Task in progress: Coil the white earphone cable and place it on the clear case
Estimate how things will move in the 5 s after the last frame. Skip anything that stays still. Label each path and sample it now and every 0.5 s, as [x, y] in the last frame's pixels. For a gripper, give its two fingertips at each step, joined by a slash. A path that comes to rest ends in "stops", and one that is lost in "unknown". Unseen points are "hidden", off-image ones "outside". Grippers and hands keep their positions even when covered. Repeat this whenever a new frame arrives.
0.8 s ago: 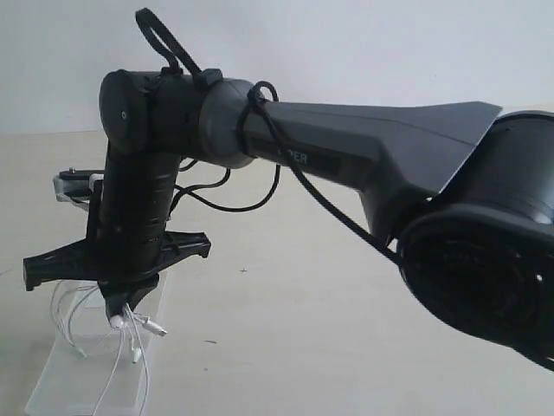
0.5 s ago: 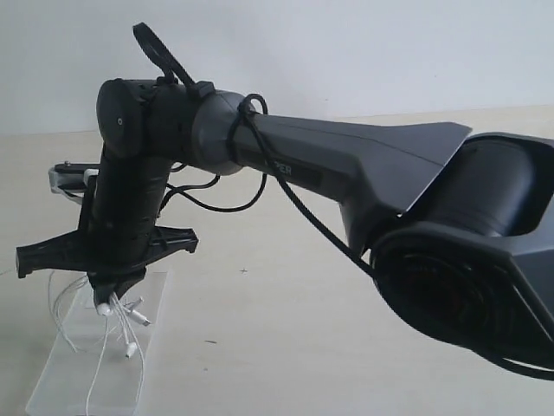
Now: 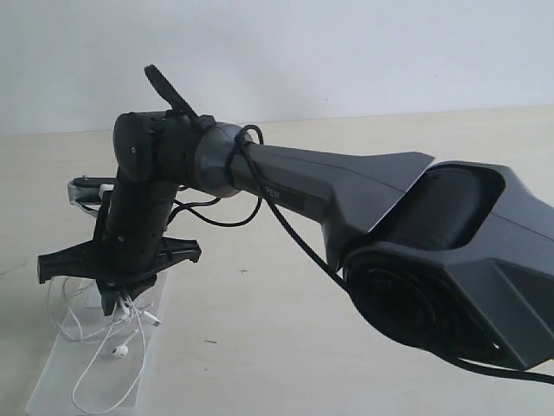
white earphone cable: [106, 335] [118, 332] [123, 330] stops
robot's right gripper: [101, 311]/[114, 308] [61, 286]/[124, 278] [32, 275]/[91, 273] [72, 216]/[73, 216] [279, 394]/[279, 394] [252, 191]/[252, 191] [475, 43]/[475, 43] outside outside stops

